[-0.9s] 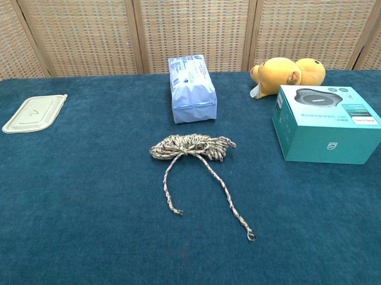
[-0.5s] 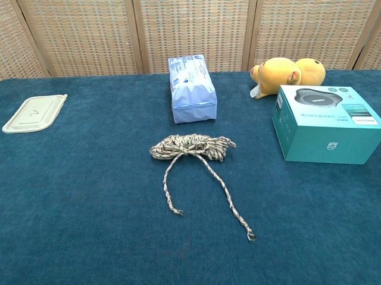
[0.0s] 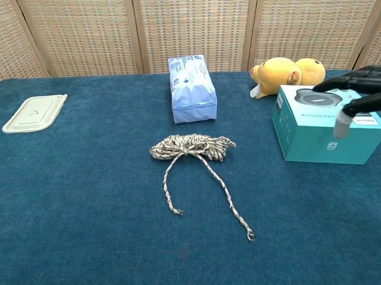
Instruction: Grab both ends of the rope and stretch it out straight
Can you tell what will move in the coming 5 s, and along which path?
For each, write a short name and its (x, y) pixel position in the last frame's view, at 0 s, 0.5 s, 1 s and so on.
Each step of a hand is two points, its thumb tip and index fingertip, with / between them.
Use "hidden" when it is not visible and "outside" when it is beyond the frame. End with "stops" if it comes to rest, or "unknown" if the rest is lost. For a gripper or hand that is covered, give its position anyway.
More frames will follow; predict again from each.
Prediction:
right robot hand: (380, 138)/(339, 137) (299, 171)/(275, 177) (242, 205)/(229, 214) (243, 221)/(237, 230) (267, 213)/(264, 223) (286, 176)/(274, 183) (276, 197)/(265, 188) (270, 205)/(260, 192) (270, 207)/(263, 196) (269, 204)/(265, 197) (271, 187)/(269, 183)

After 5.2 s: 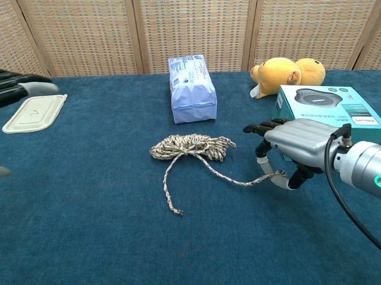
coiled braided rope: (196, 151) (196, 151) (196, 151) (196, 151) (196, 151) (196, 151) (196, 151) (194, 150) (184, 151) (171, 156) (171, 158)
left robot hand: (9, 172)/(57, 90) (96, 176)/(129, 130) (145, 188)/(159, 175) (159, 201)/(170, 192) (166, 206)/(174, 199) (170, 207)/(174, 204) (170, 206)/(173, 203) (134, 178)/(138, 175) (64, 141)/(67, 138) (15, 133)/(29, 105) (1, 140)/(33, 73)
right robot hand: (273, 178)/(270, 175) (272, 176)/(269, 172) (269, 176)/(266, 173) (268, 177)/(266, 174) (269, 178)/(267, 175) (270, 180)/(268, 176) (271, 180)/(269, 176) (281, 167)/(278, 163) (317, 140)/(314, 136) (360, 128)/(342, 100) (369, 137)/(330, 73)

